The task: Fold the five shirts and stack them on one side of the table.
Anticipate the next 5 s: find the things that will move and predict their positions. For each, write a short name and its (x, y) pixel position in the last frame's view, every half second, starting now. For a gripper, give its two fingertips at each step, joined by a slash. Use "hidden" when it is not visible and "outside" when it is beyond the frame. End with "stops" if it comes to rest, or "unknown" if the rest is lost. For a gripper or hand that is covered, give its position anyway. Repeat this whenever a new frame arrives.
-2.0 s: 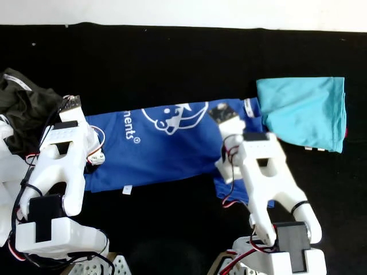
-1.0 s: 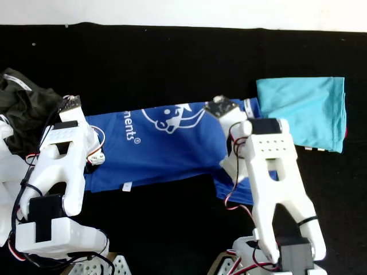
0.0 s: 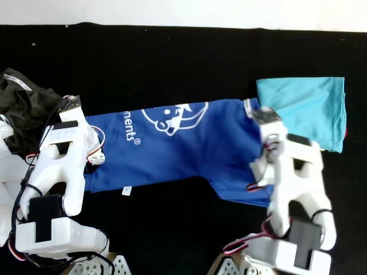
blue printed shirt: (181, 149) (181, 149) (181, 149) (181, 149) (181, 149) (181, 149) (181, 148) (181, 148) (174, 147) (171, 146) (171, 146)
left gripper: (92, 164)/(85, 157) (92, 164)/(85, 157) (91, 160)/(84, 153) (88, 145)/(80, 140) (95, 154)/(87, 149) (100, 153)/(91, 149) (101, 140)/(93, 136) (101, 126)/(94, 123) (89, 121)/(83, 118) (82, 116)/(75, 113) (89, 117)/(82, 114)
right gripper: (257, 171)/(264, 169) (266, 157)/(272, 156) (260, 131)/(267, 130) (248, 122)/(256, 121) (247, 123)/(254, 122) (245, 121)/(252, 120) (242, 115)/(249, 113) (240, 108)/(247, 107) (238, 111)/(244, 109) stops

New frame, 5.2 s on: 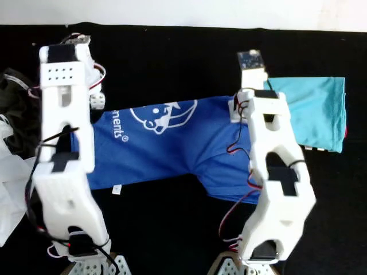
left gripper: (95, 120)/(88, 116) (95, 154)/(87, 149) (100, 164)/(93, 158) (100, 163)/(93, 157) (100, 163)/(93, 157) (100, 163)/(93, 157) (100, 163)/(93, 157) (102, 158)/(94, 152) (104, 150)/(97, 145) stops
right gripper: (238, 111)/(245, 109) (240, 105)/(247, 104) (239, 112)/(245, 111) (219, 138)/(226, 136) (202, 157)/(209, 154) (202, 163)/(208, 160) (207, 169)/(213, 167) (211, 165)/(218, 162) (218, 156)/(224, 154) (229, 146)/(235, 144) (221, 149)/(228, 146)

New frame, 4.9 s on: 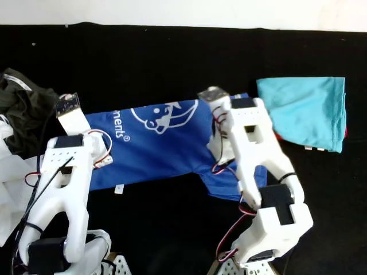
left gripper: (105, 152)/(97, 147) (105, 151)/(97, 146) (105, 151)/(97, 146) (105, 151)/(97, 146) (105, 151)/(97, 146) (105, 151)/(97, 146) (106, 160)/(99, 155) (107, 166)/(99, 160) (107, 166)/(99, 160) (106, 164)/(98, 159) (104, 162)/(96, 157)
right gripper: (217, 149)/(224, 146) (237, 150)/(243, 147) (243, 150)/(249, 147) (237, 132)/(244, 130) (239, 120)/(245, 118) (245, 111)/(252, 108) (243, 106)/(249, 104) (236, 140)/(242, 138) (243, 170)/(249, 168) (248, 171)/(254, 168) (244, 163)/(251, 161)

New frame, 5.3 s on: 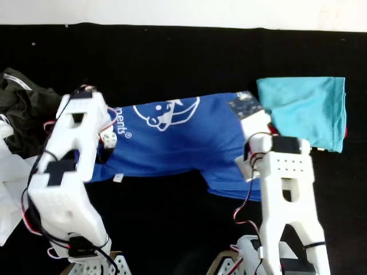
blue printed shirt: (174, 142) (166, 138) stops
left gripper: (103, 160)/(95, 156) (92, 132)/(85, 129) (80, 150)/(72, 146) (77, 148)/(70, 143) (75, 148)/(68, 142) (72, 158)/(65, 153) (69, 157)/(62, 152) (79, 121)/(71, 116) (86, 116)/(79, 111) (84, 108)/(78, 103) (80, 102)/(74, 98)
right gripper: (243, 159)/(249, 157) (233, 164)/(240, 162) (233, 166)/(239, 164) (230, 169)/(237, 167) (228, 171)/(235, 169) (228, 171)/(235, 169) (228, 158)/(234, 156) (225, 111)/(232, 108) (226, 100)/(233, 98) (237, 93)/(244, 91) (232, 94)/(239, 92)

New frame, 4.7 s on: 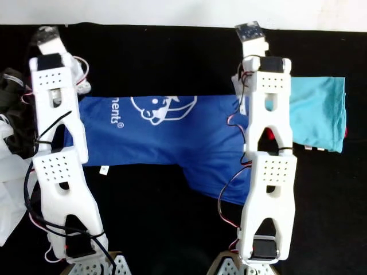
left gripper: (81, 99)/(75, 95) (80, 104)/(73, 100) (78, 99)/(71, 95) (77, 105)/(69, 100) (81, 121)/(74, 115) (97, 143)/(91, 137) stops
right gripper: (238, 87)/(245, 85) (228, 98)/(235, 96) (227, 95)/(234, 93) (232, 85)/(239, 83) (224, 98)/(231, 96) (202, 147)/(209, 144) (202, 178)/(209, 175) (197, 185)/(206, 181) (197, 186)/(206, 183) (203, 180)/(208, 178) (211, 169)/(216, 167)

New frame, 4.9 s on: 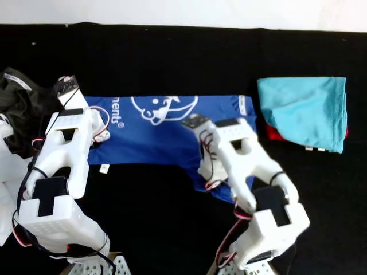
blue printed shirt: (165, 137) (164, 134) (163, 131) (162, 128) stops
right gripper: (210, 173)/(214, 171) (216, 152)/(221, 150) (222, 132)/(227, 130) (229, 111)/(234, 109) (216, 114)/(222, 112) (204, 116)/(209, 114) (192, 119)/(197, 116) (191, 112)/(199, 109) (191, 110)/(200, 107) (191, 114)/(201, 110) (191, 117)/(201, 114)

